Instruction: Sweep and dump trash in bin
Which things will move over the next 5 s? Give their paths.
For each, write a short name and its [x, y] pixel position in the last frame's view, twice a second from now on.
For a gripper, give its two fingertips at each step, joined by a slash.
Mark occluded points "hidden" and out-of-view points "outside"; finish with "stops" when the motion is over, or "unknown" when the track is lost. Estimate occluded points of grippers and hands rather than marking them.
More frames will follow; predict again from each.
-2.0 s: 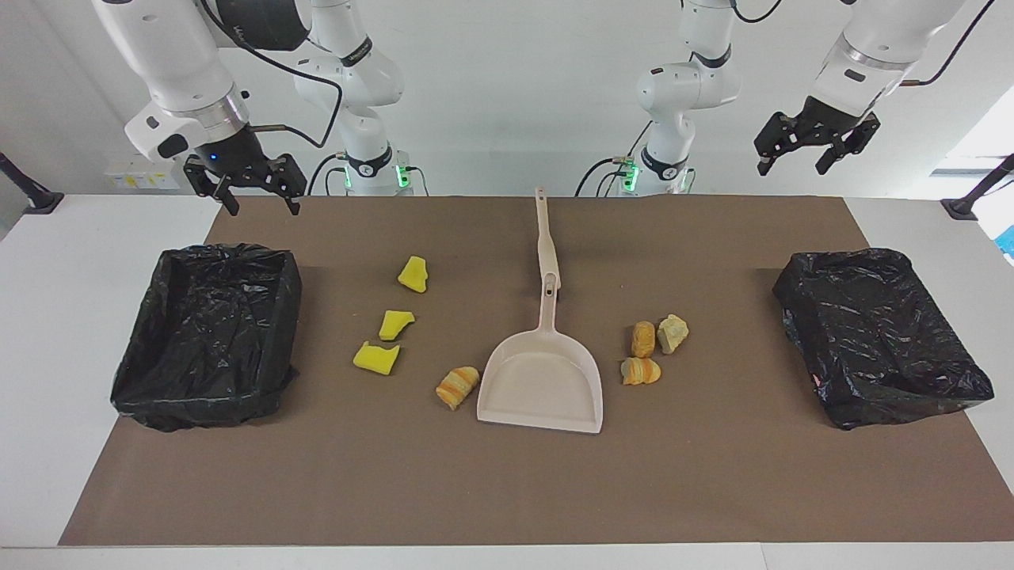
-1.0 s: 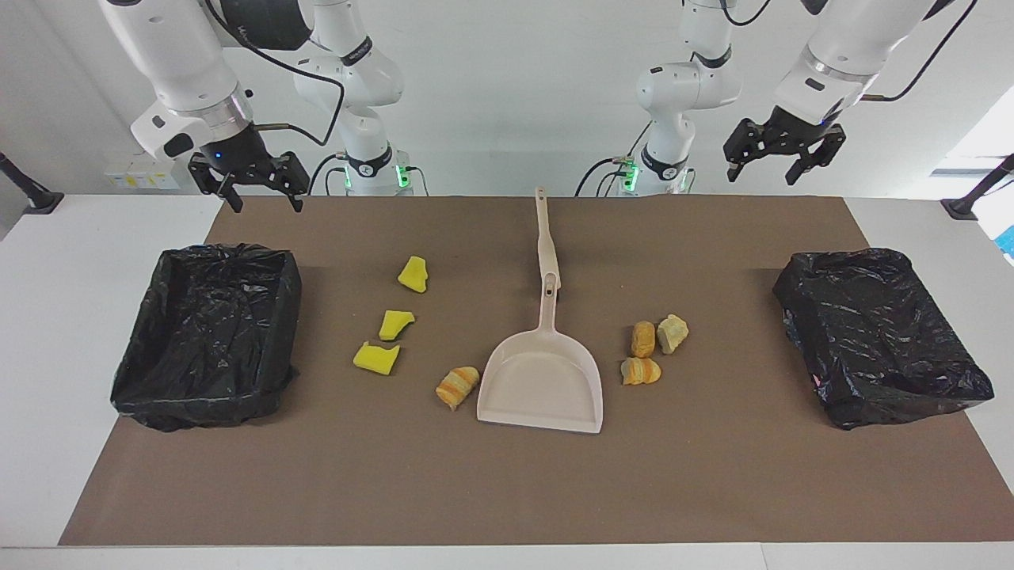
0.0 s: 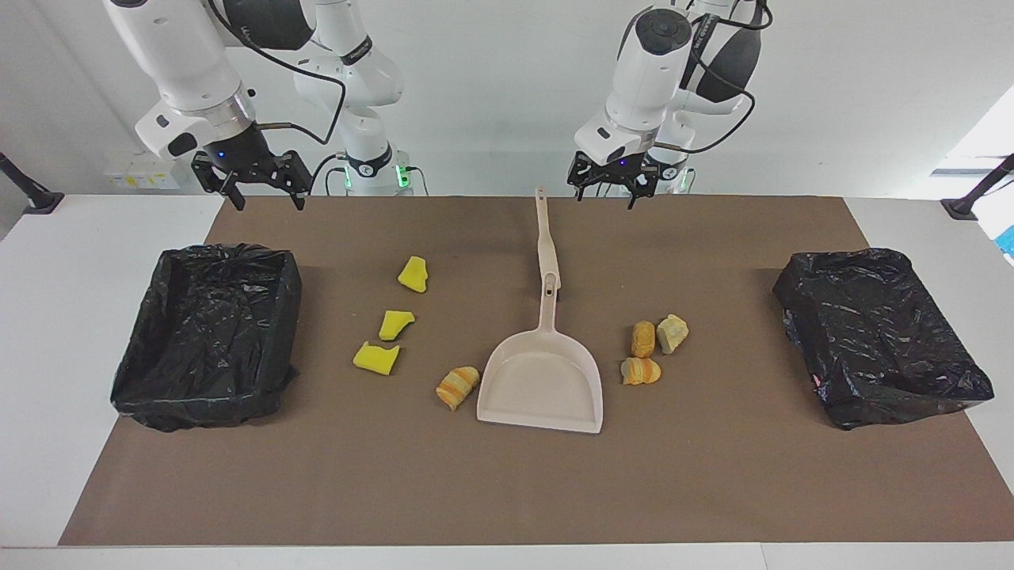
beige hand brush: [547, 250] [547, 250] [546, 250] [545, 250] [566, 253] [617, 261] [639, 264] [751, 339] [753, 350] [742, 350] [723, 348]
robot's left gripper: [566, 203]/[610, 210] [527, 215]/[566, 218] [523, 214]/[560, 216] [531, 218]/[552, 219] [542, 224]/[553, 224] [590, 219]/[602, 219] [677, 239]/[689, 239] [738, 287]/[752, 288] [739, 299]/[752, 300] [734, 299]/[748, 300] [706, 297]/[719, 299]
robot's right gripper: [245, 206]/[300, 206] [249, 205]/[303, 205] [250, 204]/[304, 204] [249, 204]/[303, 204] [252, 202]/[307, 201] [306, 232]/[359, 232] [431, 261]/[481, 265] [504, 287]/[549, 294] [526, 304]/[565, 310] [534, 303]/[565, 306] [539, 308]/[553, 309]

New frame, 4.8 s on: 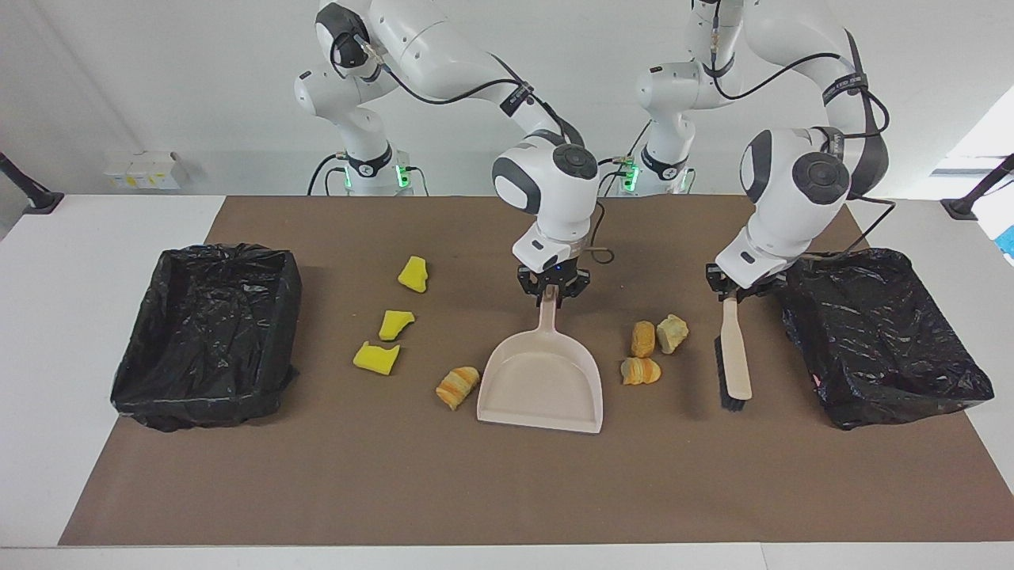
beige dustpan: [540, 374] [544, 382] [527, 376] [514, 370] [520, 345] [525, 333] [530, 326] [533, 326] [534, 327] [532, 331] [478, 328]
beige hand brush: [732, 350] [711, 344] [692, 334] [672, 328] [657, 329] [626, 321] [589, 309] [599, 302] [661, 314] [697, 324] [643, 284]
brown oval bread roll: [643, 339] [643, 339] [641, 339] [628, 337] [612, 338] [591, 337] [554, 336] [529, 332] [526, 331] [524, 334] [468, 333]
pale bread chunk: [672, 332] [672, 332] [666, 332] [647, 326] [629, 325] [599, 319] [562, 308] [557, 308] [559, 310] [559, 315] [511, 309]
orange striped bread piece: [640, 370] [640, 370] [640, 370] [639, 370] [623, 370] [603, 366] [572, 360] [561, 358] [561, 359] [558, 363] [508, 363]
robot's left gripper: [716, 299]/[729, 300] [701, 296]/[714, 298] [685, 288]/[697, 289] [647, 281]/[659, 282] [670, 288]/[681, 289] [639, 285]/[650, 285] [581, 265]/[592, 267] [578, 251]/[590, 252] [646, 265]/[659, 264] [689, 276]/[701, 276] [623, 235]/[635, 235]
robot's right gripper: [541, 306]/[556, 307] [533, 311]/[548, 311] [493, 306]/[508, 303] [449, 304]/[461, 296] [441, 306]/[446, 294] [447, 310]/[449, 298] [462, 315]/[464, 303] [465, 318]/[467, 306] [464, 319]/[466, 307] [457, 320]/[461, 307] [394, 320]/[397, 306]

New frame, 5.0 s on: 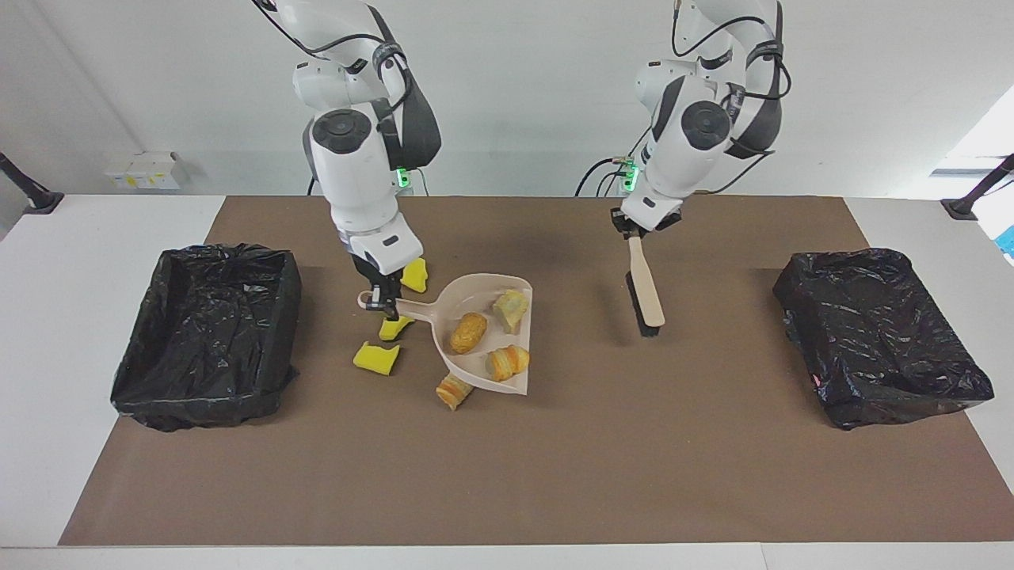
beige dustpan: [477, 328] [471, 329] [284, 302] [223, 296] [168, 289] [167, 279] [221, 293] [280, 324] [348, 345] [440, 364] [513, 387]
beige hand brush: [642, 283] [637, 279] [558, 261] [554, 262] [551, 263] [552, 262] [553, 260] [553, 260] [553, 260] [553, 260] hidden
brown oval bread roll: [467, 332] [461, 332] [273, 306] [216, 300] [174, 301] [209, 332] hidden hidden [209, 332] stops
pale bread chunk: [510, 309] [505, 309] [330, 285] [273, 281] [230, 282] [265, 309] [265, 309] hidden [265, 309] stops
orange striped bread piece: [507, 363] [502, 363] [306, 340] [246, 335] [200, 336] [227, 361] [227, 361] hidden [227, 361] stops
robot's left gripper: [622, 234]/[633, 234] [546, 218]/[557, 218] [544, 224]/[555, 223] [538, 225]/[548, 225] [539, 226]/[549, 226] [537, 227]/[556, 227] [538, 234]/[575, 232] [598, 265]/[636, 258] [683, 271]/[725, 266] [749, 249]/[795, 248] [764, 221]/[814, 220]
robot's right gripper: [392, 320]/[396, 306] [280, 301]/[288, 287] [140, 272]/[150, 258] [55, 252]/[66, 239] [57, 229]/[70, 216] [53, 216]/[68, 204] [133, 231]/[149, 220] [224, 245]/[244, 240] [338, 260]/[356, 258] [452, 286]/[469, 286] [525, 308]/[541, 308]

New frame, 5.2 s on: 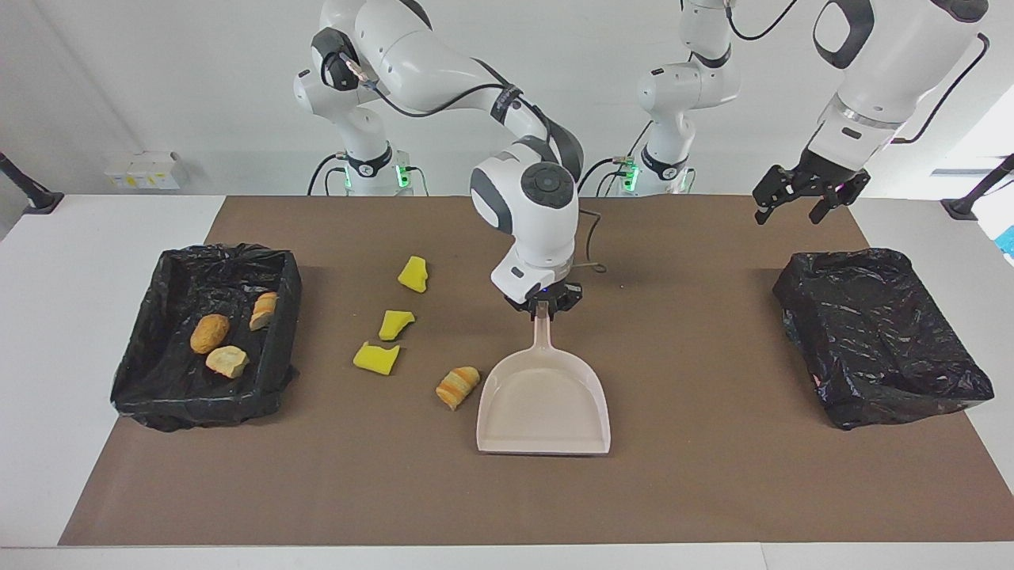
beige hand brush: hidden hidden hidden [553, 260] [553, 260] [553, 260] [553, 260] [553, 260] [553, 260] [540, 257] [469, 252]
robot's left gripper: [764, 220]/[814, 219] [762, 220]/[813, 219] [756, 193]/[806, 192] [758, 177]/[809, 177] [758, 177]/[809, 177] [757, 177]/[808, 177] [756, 177]/[807, 177] [754, 177]/[805, 177] [754, 177]/[805, 177] [757, 186]/[809, 186] [699, 269]/[753, 274]
robot's right gripper: [535, 320]/[550, 320] [533, 334]/[566, 333] [521, 298]/[569, 297] [484, 255]/[531, 255] [491, 224]/[534, 222] [521, 216]/[560, 214] [529, 226]/[563, 225] [538, 231]/[557, 230] [545, 228]/[555, 228] [507, 218]/[518, 219] [437, 215]/[447, 219]

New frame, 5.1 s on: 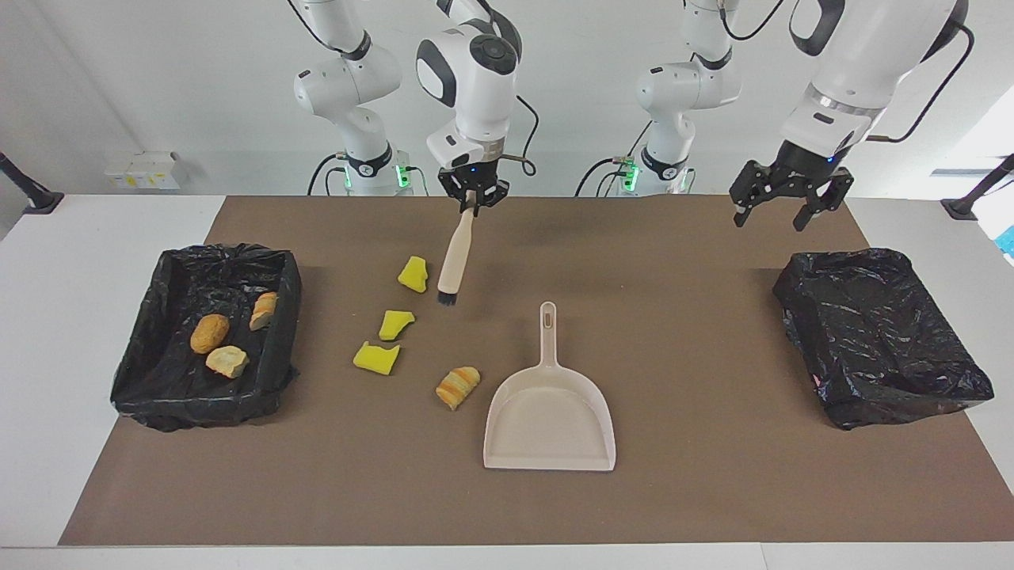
beige dustpan: [548, 412] [548, 412] [548, 412] [548, 412] [548, 412] [542, 413] [581, 394] [609, 369] [611, 359] [600, 350] [582, 344]
beige hand brush: [458, 252] [401, 249] [415, 280] [406, 290] [377, 301] [326, 335] [341, 352] [384, 343] [426, 328] [442, 336] [422, 367]
yellow sponge piece: [414, 274] [407, 271] [425, 304] [420, 323] [420, 325] [420, 325] [420, 324] [426, 322] [464, 307] [489, 296] [490, 296]
yellow sponge piece: [395, 325] [395, 325] [396, 337] [390, 356] [376, 364] [372, 355] [376, 353] [403, 340] [444, 325] [468, 315] [464, 315]
yellow sponge piece: [375, 358] [375, 358] [375, 361] [368, 377] [353, 388] [357, 388] [364, 387] [403, 378] [451, 359] [480, 346] [477, 344]
robot's left gripper: [681, 280]/[734, 286] [581, 319]/[629, 331] [539, 320]/[585, 333] [529, 325]/[572, 337] [523, 327]/[562, 338] [550, 340]/[565, 344] [618, 320]/[632, 329] [669, 311]/[679, 322] [668, 312]/[676, 323] [647, 307]/[654, 319] [641, 297]/[661, 325]
robot's right gripper: [430, 214]/[440, 219] [421, 213]/[430, 218] [433, 243]/[443, 247] [421, 248]/[431, 252] [365, 263]/[377, 265] [314, 294]/[328, 294] [325, 312]/[337, 311] [378, 300]/[389, 299] [437, 280]/[449, 278] [408, 289]/[421, 286] [387, 332]/[398, 327]

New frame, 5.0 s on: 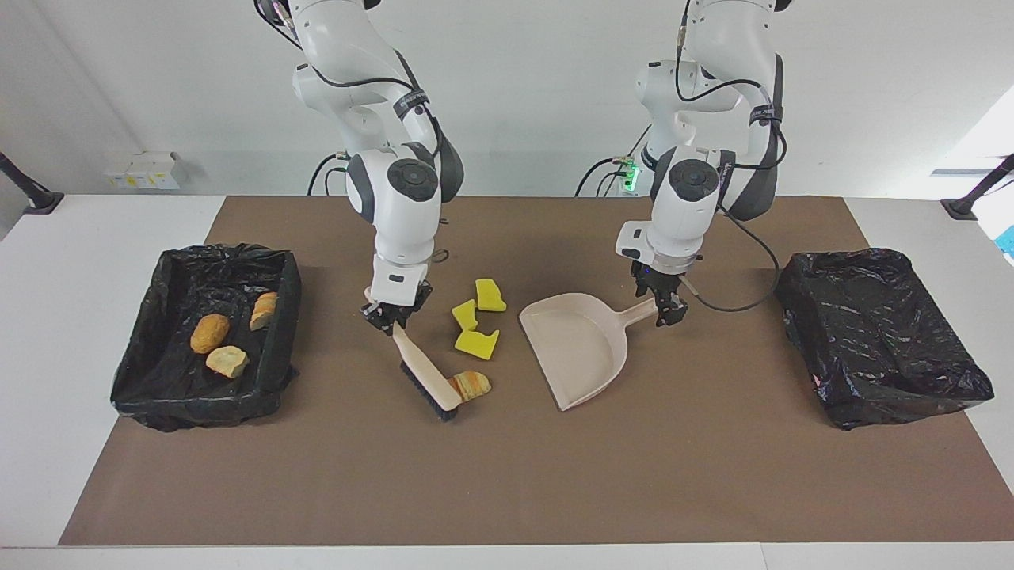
beige dustpan: [581, 344] [581, 345] [569, 337] [569, 337] [569, 337] [569, 337] [569, 338] [570, 339] [570, 339] [570, 339] [556, 334]
beige hand brush: [421, 367] [461, 350] [471, 340] [460, 342] [436, 306] [460, 275] [487, 286] [480, 313] [448, 330] [434, 337] [501, 322]
yellow sponge piece: [490, 296] [490, 296] [490, 296] [490, 296] [490, 296] [492, 296] [499, 302] [501, 318] [491, 322] [490, 323] [497, 314]
yellow sponge piece: [464, 315] [464, 315] [466, 310] [467, 310] [467, 310] [474, 312] [494, 321] [505, 338] [504, 341] [504, 342] [519, 334]
yellow sponge piece: [477, 344] [479, 342] [483, 337] [476, 340] [473, 340] [472, 340] [472, 348] [473, 370] [476, 372] [477, 372] [534, 352]
striped croissant: [467, 386] [504, 371] [505, 363] [503, 367] [502, 367] [502, 367] [503, 369] [507, 376] [511, 377] [512, 377] [549, 367]
robot's left gripper: [641, 297]/[661, 325] [646, 308]/[654, 319] [634, 306]/[640, 317] [633, 306]/[640, 318] [633, 306]/[640, 318] [634, 307]/[640, 318] [635, 307]/[641, 318] [635, 307]/[642, 318] [635, 307]/[641, 318] [635, 307]/[641, 318] [620, 303]/[627, 315]
robot's right gripper: [387, 332]/[398, 327] [426, 323]/[435, 317] [437, 312]/[446, 306] [420, 304]/[431, 301] [436, 265]/[447, 268] [477, 234]/[487, 238] [502, 250]/[512, 253] [499, 276]/[510, 277] [458, 283]/[470, 284] [423, 297]/[435, 297] [485, 284]/[496, 282]

